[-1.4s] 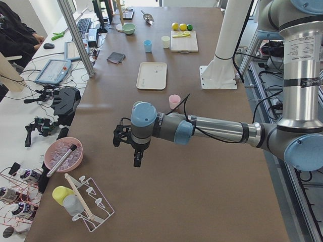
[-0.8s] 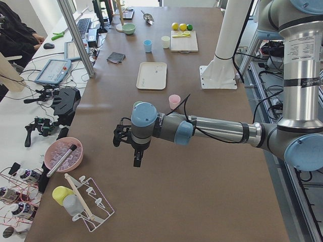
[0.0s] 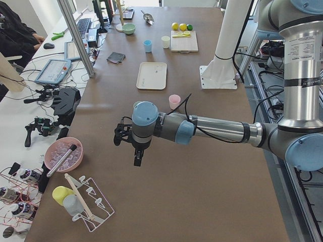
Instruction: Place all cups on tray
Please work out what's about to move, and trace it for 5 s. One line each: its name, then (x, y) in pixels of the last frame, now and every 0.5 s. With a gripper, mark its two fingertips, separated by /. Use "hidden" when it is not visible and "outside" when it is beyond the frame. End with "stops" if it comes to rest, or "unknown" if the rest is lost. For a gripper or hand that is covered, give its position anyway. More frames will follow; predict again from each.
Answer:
robot's left gripper: (138, 163)/(141, 145) (137, 159)/(140, 142) (130, 154)/(135, 137) (128, 145)/(133, 128) (135, 125)/(137, 111) (139, 119)/(141, 105) (138, 117)/(141, 103) (138, 116)/(141, 102) stops
robot's right gripper: (160, 3)/outside (159, 3)/outside (159, 3)/outside (161, 4)/(160, 1) (160, 6)/(160, 3) (155, 16)/(156, 12) (158, 29)/(159, 25) (164, 38)/(164, 33) (164, 41)/(164, 36) (164, 41)/(164, 40) (163, 40)/(163, 40)

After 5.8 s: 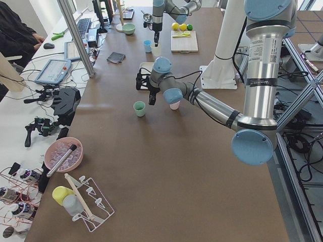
cream cup: (156, 50) (156, 54) (156, 59) (157, 62) (157, 63) (158, 63) (158, 63) (158, 63) hidden hidden hidden
pink cup: (175, 102) (175, 102) (175, 102) (175, 102) (175, 102) (175, 102) (175, 101) (175, 98) (164, 81) (158, 74) (157, 74)
robot's left gripper: (150, 104)/(151, 91) (162, 98)/(163, 86) (166, 101)/(167, 90) (167, 101)/(167, 90) (170, 103)/(170, 92) (171, 107)/(171, 97) (173, 108)/(174, 101) (175, 100)/(175, 100) (161, 84)/(161, 84) (157, 76)/(157, 76) (158, 77)/(158, 77)
robot's right gripper: (157, 47)/(157, 47) (154, 55)/(154, 54) (155, 58)/(156, 57) (157, 60)/(157, 60) (155, 59)/(156, 56) (151, 52)/(153, 47) (147, 43)/(149, 38) (145, 36)/(146, 31) (143, 31)/(144, 25) (143, 34)/(143, 29) (143, 38)/(143, 33)

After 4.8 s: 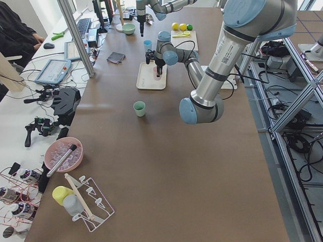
blue cup: (148, 46) (148, 46) (148, 46) (148, 46) hidden hidden hidden (146, 62) (148, 65) stops
robot's left gripper: (158, 77)/(158, 77) (158, 78)/(158, 78) (156, 79)/(156, 79) (156, 79)/(155, 73) (152, 75)/(152, 66) (139, 78)/(142, 69) (127, 97)/(132, 89) (124, 106)/(130, 97) (130, 109)/(135, 99) (135, 113)/(140, 103) (137, 115)/(140, 110)
robot's right gripper: (142, 37)/(143, 32) (144, 40)/(144, 34) (147, 43)/(148, 37) (150, 46)/(150, 41) (149, 45)/(149, 45) (145, 43)/(145, 43) (142, 50)/(142, 50) (148, 60)/(148, 60) (148, 64)/(149, 62) (142, 60)/(144, 55) (138, 54)/(140, 49)

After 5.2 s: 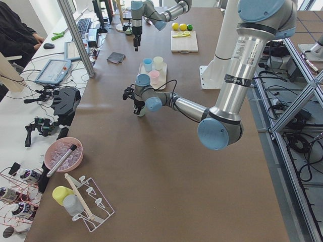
green cup: (140, 109) (141, 97) (141, 86) (142, 83) (143, 80) stops
robot's left gripper: (138, 114)/(139, 113) (139, 101)/(139, 101) (141, 84)/(141, 83) (144, 79)/(144, 78) (143, 80)/(143, 79) (136, 80)/(137, 73) (125, 91)/(129, 81) (121, 114)/(125, 103) (121, 141)/(126, 128) (122, 167)/(126, 149) (125, 177)/(128, 159)
robot's right gripper: (137, 51)/(139, 47) (134, 43)/(136, 39) (139, 35)/(140, 31) (141, 32)/(141, 27) (142, 31)/(142, 26) (143, 28)/(143, 24) (148, 22)/(148, 17) (154, 14)/(154, 10) (159, 10)/(159, 6) (161, 6)/(161, 2) (161, 3)/outside

